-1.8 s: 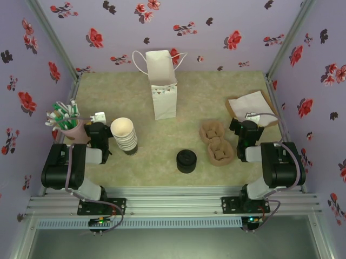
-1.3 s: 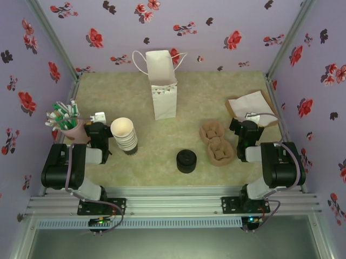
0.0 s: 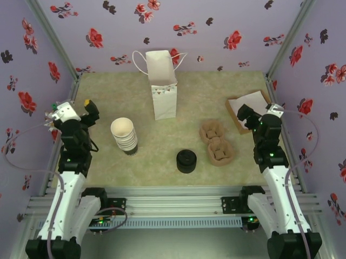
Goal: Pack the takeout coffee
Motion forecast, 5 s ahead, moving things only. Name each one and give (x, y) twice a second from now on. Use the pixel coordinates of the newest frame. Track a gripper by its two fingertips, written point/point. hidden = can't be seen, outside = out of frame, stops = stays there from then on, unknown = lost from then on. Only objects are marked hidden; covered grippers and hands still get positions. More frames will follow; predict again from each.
black paper coffee cup: (123, 131) (123, 131) (123, 131) (123, 131) (123, 131) (123, 131) (123, 130) (123, 129) (123, 128) (123, 118) (138, 114)
robot's left gripper: (64, 112)/(85, 101) (78, 119)/(95, 108) (89, 136)/(103, 123) (101, 144)/(107, 134) (103, 146)/(109, 139) (105, 146)/(111, 139) (106, 146)/(112, 139) (107, 146)/(112, 139) (107, 146)/(112, 139) (107, 146)/(112, 139) (103, 142)/(110, 134)
robot's right gripper: (246, 106)/(264, 116) (218, 110)/(233, 117) (167, 111)/(182, 110) (136, 115)/(146, 112) (130, 120)/(136, 118) (130, 121)/(135, 119) (130, 123)/(133, 121) (130, 122)/(132, 122) (130, 120)/(131, 120) (131, 112)/(132, 111) (147, 105)/(148, 104)

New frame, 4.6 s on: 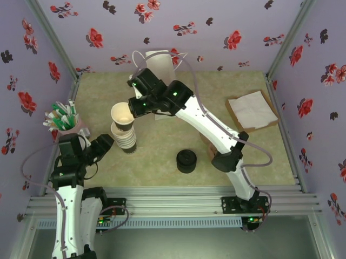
black paper coffee cup: (123, 116) (142, 114) (165, 124) (171, 126) (172, 132) stops
robot's left gripper: (107, 146)/(112, 138) (101, 141)/(109, 133) (88, 126)/(103, 115) (122, 114)/(139, 108) (143, 108)/(161, 106) (145, 111)/(163, 110) (153, 120)/(170, 125) (153, 119)/(169, 126) stops
robot's right gripper: (132, 109)/(133, 109) (153, 107)/(154, 107) (175, 117)/(176, 117) (180, 121)/(182, 121) (179, 127)/(185, 128) (179, 123)/(197, 124) (185, 137)/(204, 137) (184, 149)/(201, 145) (180, 156)/(198, 151) (178, 158)/(196, 152) (178, 159)/(195, 152)

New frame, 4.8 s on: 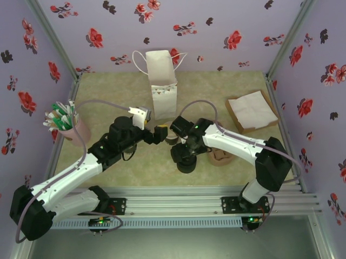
stack of paper cups: (124, 136) (124, 136) (124, 136) (124, 136) (124, 136) (124, 136) (124, 136) (124, 136) (124, 134) (117, 130) (110, 125)
robot's left gripper: (151, 118)/(167, 126) (151, 118)/(167, 125) (151, 118)/(167, 125) (151, 118)/(167, 125) (151, 118)/(167, 125) (160, 124)/(168, 129) (161, 155)/(165, 156) (168, 166)/(171, 167) (175, 166)/(178, 165) stops

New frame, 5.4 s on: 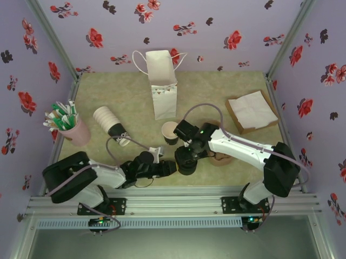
black plastic lid: (188, 160) (189, 159) (189, 153) (185, 139) (177, 131) (171, 126) stops
robot's left gripper: (175, 168)/(179, 167) (177, 169)/(180, 168) (174, 167)/(181, 164) (147, 135)/(160, 132) (138, 132)/(151, 127) stops
robot's right gripper: (181, 161)/(195, 156) (182, 160)/(195, 156) (184, 155)/(199, 151) (179, 137)/(193, 134) (168, 127)/(182, 123) (165, 127)/(179, 122) (165, 128)/(179, 124) stops

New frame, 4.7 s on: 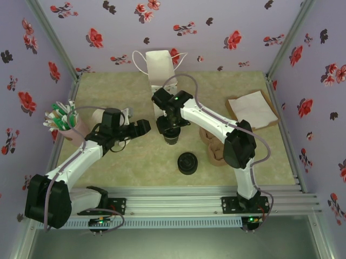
robot's left gripper: (139, 130)/(150, 126) (140, 131)/(150, 126) (139, 131)/(150, 126) (139, 131)/(150, 126) (140, 131)/(151, 127) (145, 129)/(155, 125) (152, 126)/(161, 123) (156, 128)/(164, 125) (157, 128)/(165, 126) (158, 129)/(166, 127) (136, 119)/(153, 114)
robot's right gripper: (164, 131)/(178, 126) (165, 131)/(178, 126) (165, 131)/(178, 127) (163, 133)/(179, 128) (161, 134)/(179, 128) (165, 132)/(183, 127) (179, 134)/(181, 133) (176, 132)/(176, 132) (175, 132)/(176, 132) (174, 132)/(176, 132) (171, 127)/(182, 127)

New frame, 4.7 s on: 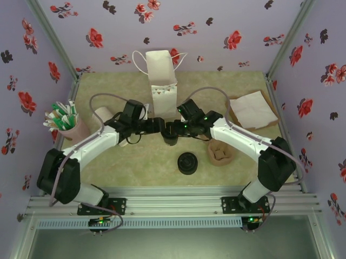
stack of paper cups: (110, 126) (111, 126) (112, 127) (113, 127) (114, 128) (114, 126) (112, 119) (105, 106) (97, 93) (96, 90) (94, 90)
robot's left gripper: (154, 127)/(164, 125) (114, 119)/(132, 110) (95, 128)/(111, 117) (96, 127)/(112, 116) (100, 127)/(114, 116) (103, 126)/(116, 116) (100, 115)/(113, 106) (90, 96)/(103, 89) (89, 91)/(103, 85) (88, 92)/(105, 84) (88, 96)/(105, 88)
robot's right gripper: (173, 131)/(178, 131) (170, 127)/(185, 127) (173, 130)/(191, 129) (175, 132)/(194, 131) (176, 133)/(195, 132) (177, 134)/(196, 133) (181, 134)/(199, 133) (187, 137)/(205, 136) stops

